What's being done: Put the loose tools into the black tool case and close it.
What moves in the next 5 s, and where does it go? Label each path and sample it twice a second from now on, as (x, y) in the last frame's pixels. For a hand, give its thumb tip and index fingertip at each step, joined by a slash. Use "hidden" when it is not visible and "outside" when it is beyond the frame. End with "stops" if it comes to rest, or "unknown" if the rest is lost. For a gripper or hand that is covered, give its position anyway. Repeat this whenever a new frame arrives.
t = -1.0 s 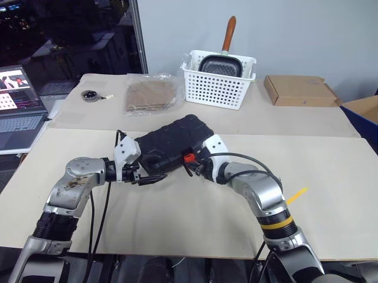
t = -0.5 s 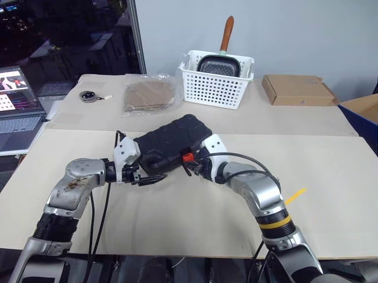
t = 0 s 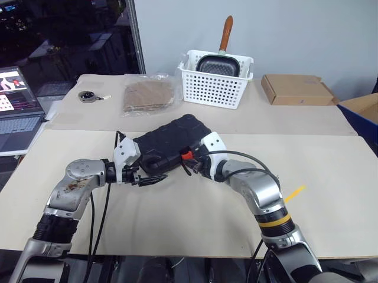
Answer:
right robot hand: (196, 172)/(184, 161) (194, 170)/(178, 156) (204, 169)/(190, 159) (189, 172)/(184, 159) (189, 173)/(181, 158) (185, 165)/(178, 151) (183, 161)/(176, 148) (181, 161)/(176, 148) (180, 162)/(174, 149) stops

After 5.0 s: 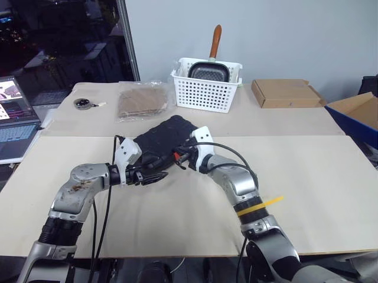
right robot hand: (178, 163)/(173, 150) (180, 164)/(173, 150) (188, 171)/(181, 155) (181, 175)/(175, 160) (188, 179)/(179, 162) (178, 160)/(171, 146) (181, 162)/(177, 146) (180, 173)/(174, 159) (180, 159)/(173, 145) (180, 160)/(176, 147) (172, 159)/(169, 149)

